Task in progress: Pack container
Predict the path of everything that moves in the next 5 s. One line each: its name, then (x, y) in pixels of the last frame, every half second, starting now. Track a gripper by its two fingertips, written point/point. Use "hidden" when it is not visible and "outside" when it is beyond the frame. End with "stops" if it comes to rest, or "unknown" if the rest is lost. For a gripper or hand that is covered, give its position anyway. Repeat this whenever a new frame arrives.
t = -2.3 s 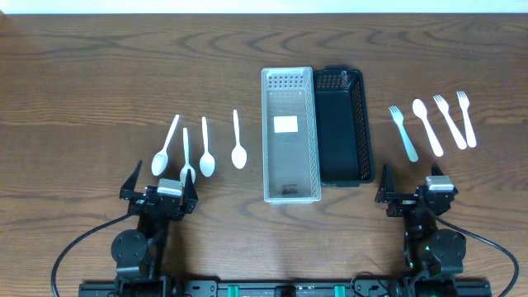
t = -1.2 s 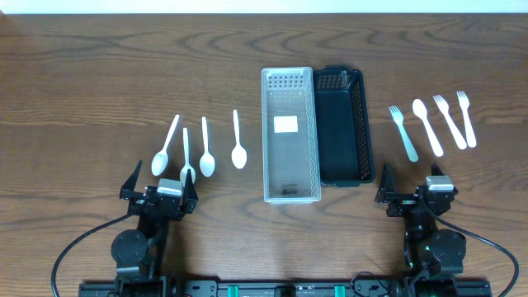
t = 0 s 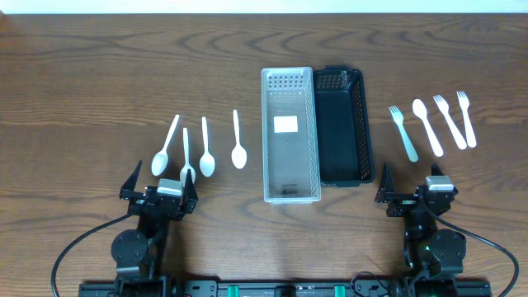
robot's right gripper: (386, 164)/(432, 165) (389, 163)/(435, 165) (396, 158)/(441, 161) (398, 133)/(443, 136) (411, 130)/(456, 129) (402, 140)/(439, 131) (386, 139)/(421, 129) (385, 139)/(417, 130) (385, 138)/(412, 131) (385, 138)/(413, 131) (400, 134)/(403, 134)

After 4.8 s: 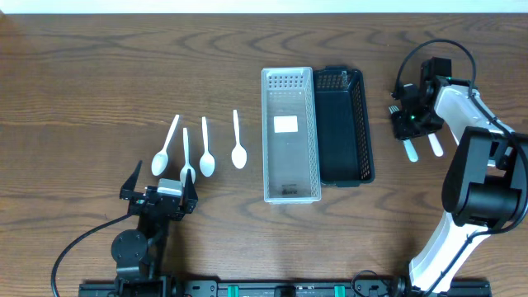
light blue plastic fork: (403, 134) (403, 134) (414, 86) (369, 79) (356, 104) (342, 130) stops
robot's right gripper: (395, 135)/(407, 133) (400, 135)/(403, 135) (410, 86)/(413, 86) (356, 72)/(359, 73) (338, 110)/(341, 111) (320, 118)/(359, 114) (397, 109)/(437, 105) (417, 117)/(455, 110) (417, 122)/(454, 113) (408, 129)/(442, 121) (409, 133)/(438, 126)

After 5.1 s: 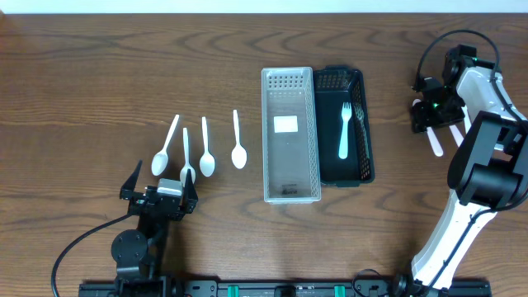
white plastic spoon: (427, 127) (424, 126) (400, 98) (373, 90) (354, 109) (335, 127) (331, 131) stops
robot's right gripper: (414, 131)/(433, 126) (421, 130)/(423, 130) (408, 82)/(410, 82) (342, 81)/(343, 81) (340, 105)/(343, 105) (326, 113)/(364, 112) (416, 87)/(456, 82) (435, 102)/(473, 95) (428, 118)/(463, 108) (425, 124)/(459, 114) (428, 123)/(462, 114)

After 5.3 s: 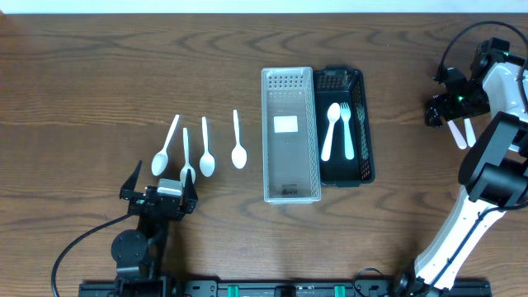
white plastic fork: (450, 121) (450, 121) (448, 122) (444, 123) (441, 125) (433, 133) (429, 138) stops
robot's right gripper: (427, 123)/(460, 114) (426, 121)/(460, 112) (424, 126)/(457, 116) (435, 120)/(446, 118) (442, 118)/(442, 118) (411, 92)/(435, 85) (411, 104)/(451, 108) (426, 116)/(455, 144) (447, 109)/(466, 141) (428, 120)/(445, 151) (421, 120)/(435, 151)

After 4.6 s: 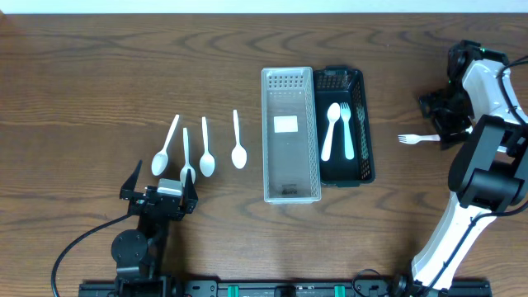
white plastic fork: (429, 138) (429, 138) (429, 138) (429, 138) (429, 138) (429, 138) (430, 139) (431, 140) (395, 121) (359, 101) (339, 105)
robot's right gripper: (427, 117)/(443, 147) (420, 121)/(434, 152) (417, 119)/(429, 151) (418, 124)/(429, 156) (420, 123)/(431, 155) (420, 124)/(431, 156) (427, 143)/(427, 144) (429, 142)/(429, 143) (420, 82)/(420, 83) (356, 89)/(358, 90) (337, 100)/(345, 100)

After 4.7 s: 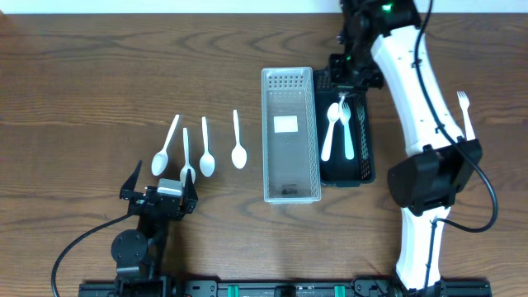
white plastic fork: (343, 99) (336, 110) (328, 120) (321, 131) stops
robot's right gripper: (338, 94)/(342, 95) (329, 99)/(360, 99) (418, 84)/(464, 90) (472, 83)/(519, 85) (457, 95)/(497, 91) (443, 111)/(479, 110) (449, 113)/(485, 114) (445, 123)/(481, 124) (447, 124)/(484, 124) (462, 123)/(470, 123) (465, 122)/(468, 123)

